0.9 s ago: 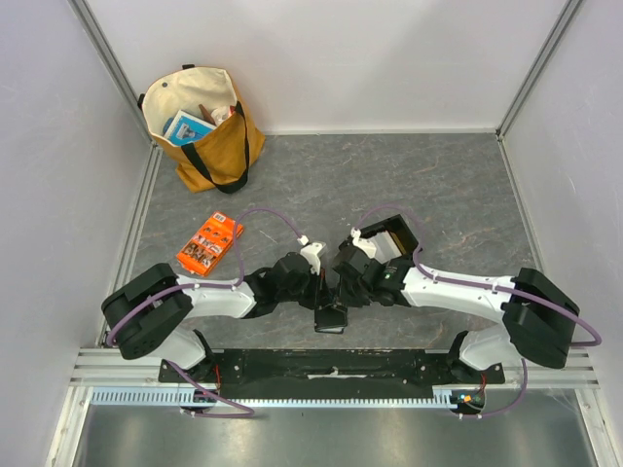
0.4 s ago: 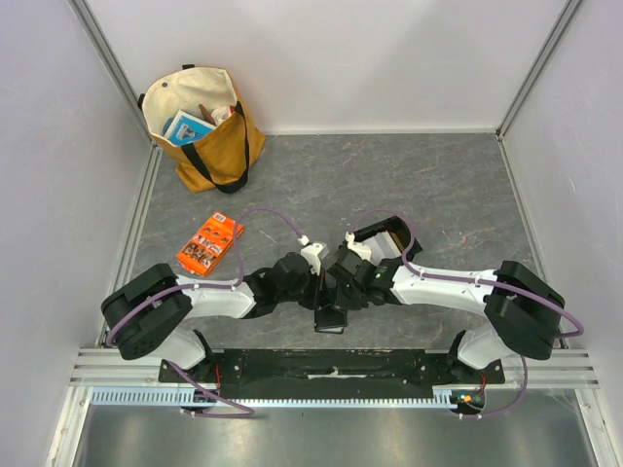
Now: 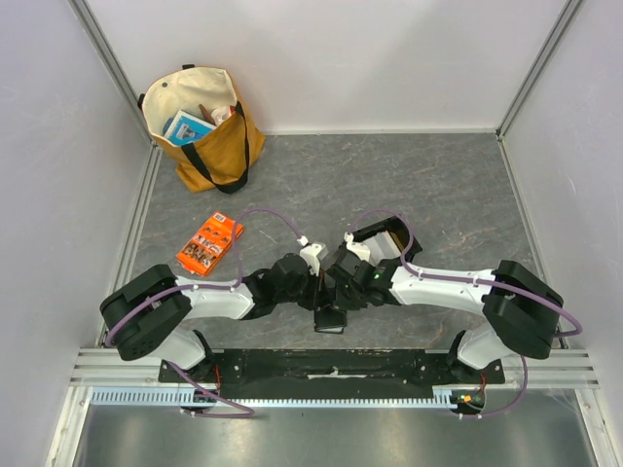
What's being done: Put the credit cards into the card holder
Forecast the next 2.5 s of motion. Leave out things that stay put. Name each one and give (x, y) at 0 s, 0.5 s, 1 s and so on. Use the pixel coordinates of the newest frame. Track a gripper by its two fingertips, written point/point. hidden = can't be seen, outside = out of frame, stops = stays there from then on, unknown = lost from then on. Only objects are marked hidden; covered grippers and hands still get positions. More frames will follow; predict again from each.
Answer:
robot's left gripper: (333, 300)/(333, 300) (333, 301)/(333, 301) (333, 302)/(333, 302) (332, 301)/(332, 301) (304, 282)/(329, 287) (279, 269)/(306, 271)
robot's right gripper: (335, 305)/(335, 305) (335, 306)/(335, 306) (336, 307)/(336, 307) (336, 308)/(336, 308) (340, 268)/(370, 269) (409, 236)/(441, 248)

